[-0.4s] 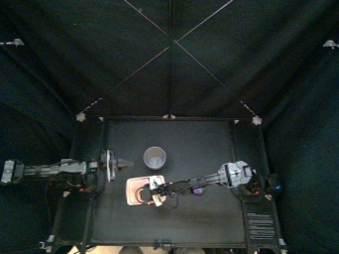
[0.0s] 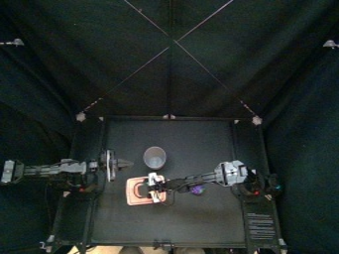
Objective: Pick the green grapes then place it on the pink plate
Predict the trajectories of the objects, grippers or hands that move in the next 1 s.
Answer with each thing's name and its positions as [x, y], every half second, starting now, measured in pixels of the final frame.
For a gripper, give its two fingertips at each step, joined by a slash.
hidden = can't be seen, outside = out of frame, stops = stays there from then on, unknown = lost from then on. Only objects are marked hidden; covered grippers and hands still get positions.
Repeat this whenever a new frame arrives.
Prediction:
right gripper: [141, 185]/[143, 193] [141, 183]/[143, 196] [151, 186]/[154, 199]

